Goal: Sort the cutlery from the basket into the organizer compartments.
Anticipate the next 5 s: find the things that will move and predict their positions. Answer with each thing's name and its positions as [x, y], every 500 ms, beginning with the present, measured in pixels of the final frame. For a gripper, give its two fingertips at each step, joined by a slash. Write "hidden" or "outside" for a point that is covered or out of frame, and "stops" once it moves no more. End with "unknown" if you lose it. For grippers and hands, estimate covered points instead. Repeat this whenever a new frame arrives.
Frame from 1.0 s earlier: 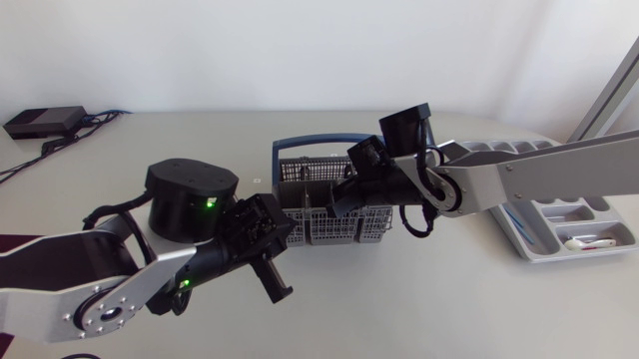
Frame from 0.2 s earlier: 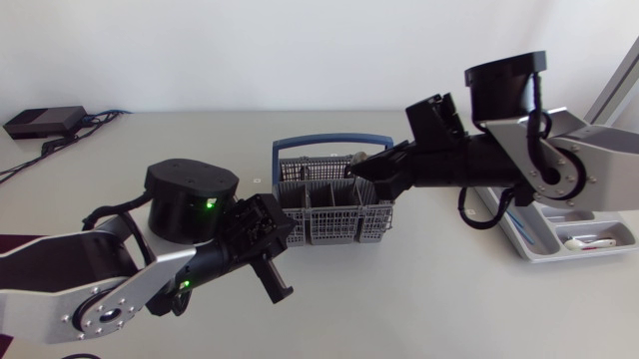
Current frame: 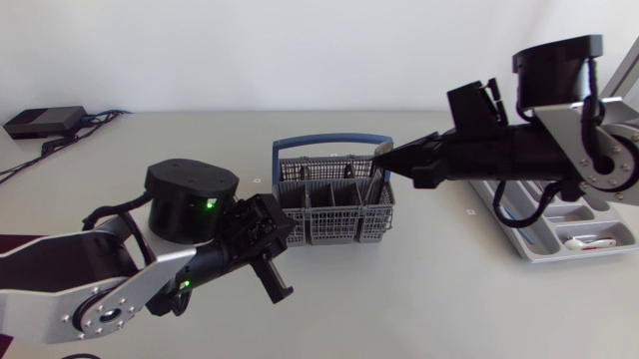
metal spoon: [375, 171] [489, 166] [577, 202] [600, 225] [593, 235] [589, 241] [590, 241] hidden [590, 241] stops
gray cutlery basket with blue handle: [332, 193] [332, 193] [332, 193] [332, 193] [332, 193] [332, 193] [332, 193] [332, 193] [329, 193] [319, 189] [318, 187]
robot's left gripper: [295, 231]/[295, 231] [291, 229]/[291, 229] [293, 231]/[293, 231] [292, 229]/[292, 229] [291, 229]/[291, 229] [287, 225]/[287, 225] [264, 207]/[264, 207] [241, 198]/[241, 198] [256, 205]/[256, 205] stops
robot's right gripper: [374, 161]/[375, 161] [486, 155]/[486, 154] [583, 203]/[583, 202] [592, 227]/[593, 227] [590, 229]/[595, 227] [588, 233]/[610, 222] [520, 212]/[543, 195] [442, 212]/[457, 199] [400, 205]/[401, 204] [378, 203]/[378, 203] [379, 202]/[379, 202]

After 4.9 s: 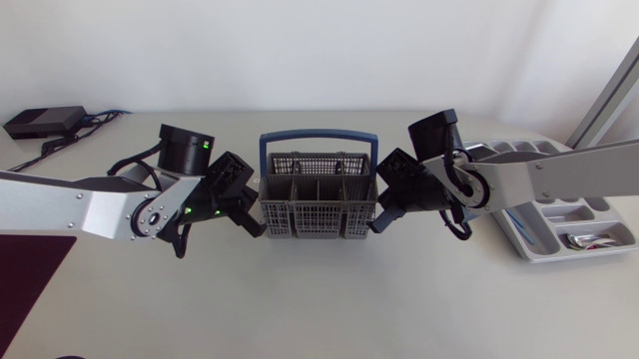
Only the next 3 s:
robot's left gripper: [258, 201]/[258, 201] [253, 199]/[253, 199] [221, 185]/[230, 193] [146, 160]/[192, 184] [85, 150]/[147, 175] [74, 188]/[137, 204] [83, 220]/[139, 225]
robot's right gripper: [378, 202]/[378, 202] [380, 207]/[380, 207] [403, 201]/[409, 196] [444, 206]/[485, 180] [500, 190]/[560, 166] [512, 206]/[577, 193] [505, 218]/[566, 215]

